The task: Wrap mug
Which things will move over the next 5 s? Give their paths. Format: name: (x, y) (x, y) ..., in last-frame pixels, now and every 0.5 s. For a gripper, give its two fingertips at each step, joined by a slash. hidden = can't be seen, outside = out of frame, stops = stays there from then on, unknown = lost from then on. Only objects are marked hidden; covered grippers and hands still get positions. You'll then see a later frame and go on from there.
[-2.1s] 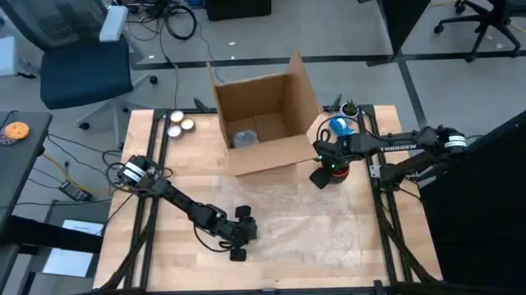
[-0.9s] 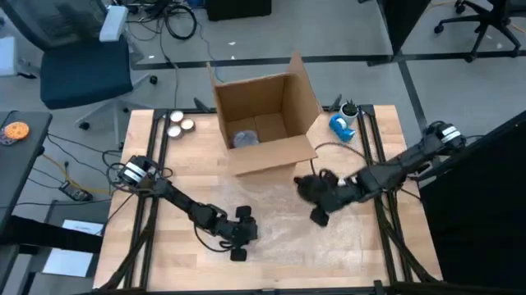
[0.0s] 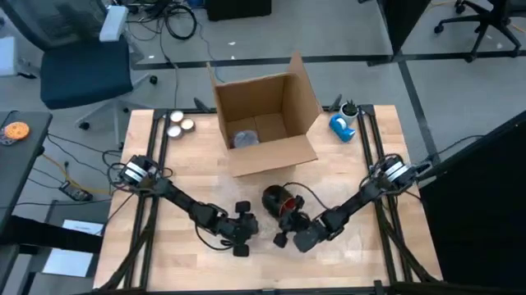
black mug with red interior: (277, 201) (271, 203) (270, 205) (267, 206) (268, 208) (268, 209) (266, 209) stops
right gripper: (280, 211)/(284, 208) (273, 215)/(277, 211) (268, 217)/(279, 208) (261, 223)/(277, 208) (272, 233)/(284, 212) (279, 230)/(286, 210) (275, 221)/(280, 205) (272, 222)/(277, 206) stops

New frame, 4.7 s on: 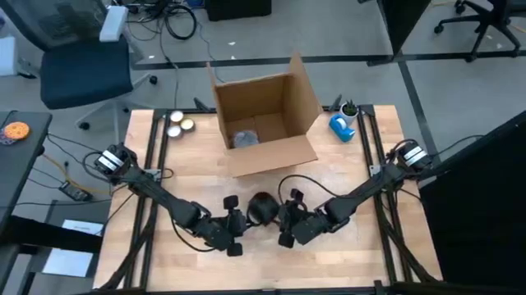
black mug with red interior: (263, 209) (263, 204) (264, 205) (262, 205) (260, 207) (260, 205) (262, 195) stops
left gripper: (252, 223)/(252, 225) (247, 219)/(247, 222) (247, 221)/(247, 225) (250, 224)/(250, 227) (257, 230)/(256, 234) (269, 225)/(268, 227) (272, 212)/(271, 216) (271, 216)/(270, 220) (268, 218)/(267, 222) (264, 220)/(263, 224) (256, 220)/(256, 223)
right gripper: (272, 220)/(277, 205) (269, 224)/(276, 210) (283, 227)/(285, 215) (310, 221)/(308, 212) (324, 215)/(321, 207) (313, 218)/(311, 210) (293, 221)/(293, 208) (295, 216)/(296, 203) (300, 219)/(303, 205) (306, 221)/(310, 207) (290, 212)/(294, 200)

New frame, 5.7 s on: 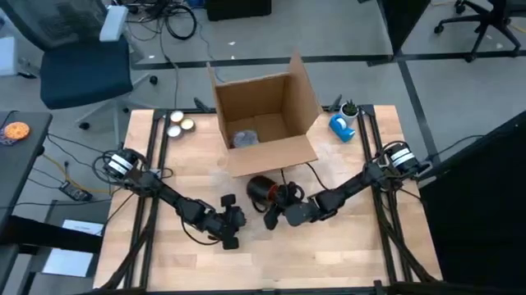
black mug with red interior: (262, 192) (275, 190) (283, 187) (290, 183) (289, 184) (283, 188) (280, 191) (288, 190) stops
left gripper: (246, 219)/(246, 222) (242, 226)/(242, 229) stops
right gripper: (268, 199)/(273, 189) (277, 202)/(282, 198) (286, 196)/(291, 194) (295, 191)/(300, 189) (295, 193)/(299, 191) (288, 200)/(292, 197) (283, 205)/(288, 201) (286, 200)/(295, 197) (287, 202)/(299, 195) (285, 202)/(296, 194) (283, 201)/(293, 192)

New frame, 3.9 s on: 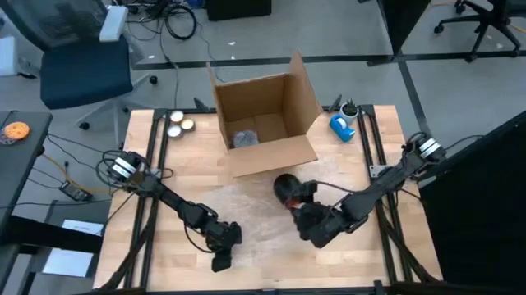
black mug with red interior: (288, 190) (288, 192) (287, 193) (286, 199) (285, 211) (286, 213) (286, 213) (284, 215) (283, 222) (288, 224) (300, 217)
clear bubble wrap sheet: (273, 214) (274, 215) (275, 216) (277, 217) (282, 220) stops
right gripper: (288, 202)/(299, 195) (286, 202)/(296, 194) (284, 201)/(293, 193) (283, 203)/(291, 194) (285, 207)/(287, 201) (286, 208)/(287, 202) (286, 208)/(287, 203) (285, 211)/(286, 205) (285, 216)/(286, 210) (289, 218)/(290, 212) (301, 213)/(301, 207)

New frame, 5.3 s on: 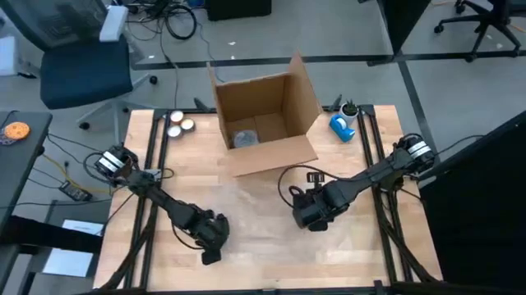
black mug with red interior: (306, 215) (301, 218) (297, 225) (296, 234) (298, 229) (295, 225) (297, 225) (296, 223) (293, 220) (285, 222) (282, 227)
left gripper: (225, 221)/(224, 225) (214, 215)/(215, 218) (208, 211)/(210, 214) (210, 211)/(212, 215) (206, 207)/(209, 213) (214, 209)/(219, 221) (243, 222)/(245, 234) (270, 221)/(270, 233) (281, 214)/(281, 226) (269, 209)/(270, 221) (229, 196)/(232, 208)
right gripper: (307, 211)/(307, 205) (303, 213)/(304, 207) (299, 218)/(300, 213) (298, 225)/(299, 219) (300, 221)/(301, 216) (298, 218)/(298, 213) (299, 218)/(300, 212) (299, 217)/(299, 211) (295, 214)/(296, 208) (289, 216)/(289, 210) (287, 219)/(286, 214)

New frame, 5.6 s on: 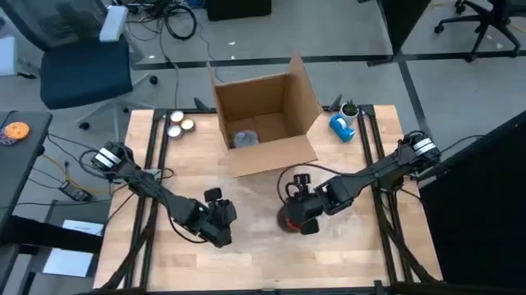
black mug with red interior: (290, 219) (285, 221) (279, 224) (280, 229) (280, 225) stops
left gripper: (231, 207)/(233, 219) (234, 213)/(236, 223) (236, 220)/(238, 228) (237, 223)/(238, 229) (224, 212)/(227, 218) (225, 211)/(228, 217) (217, 213)/(219, 218) (208, 215)/(213, 221) (209, 217)/(215, 225) (215, 220)/(221, 228) (220, 222)/(227, 231)
right gripper: (295, 213)/(294, 207) (290, 215)/(289, 209) (285, 217)/(284, 211) (285, 220)/(284, 215) (283, 218)/(282, 212) (282, 219)/(280, 211) (285, 216)/(282, 205) (288, 216)/(284, 202) (299, 217)/(295, 204) (314, 220)/(312, 208) (326, 223)/(326, 211)

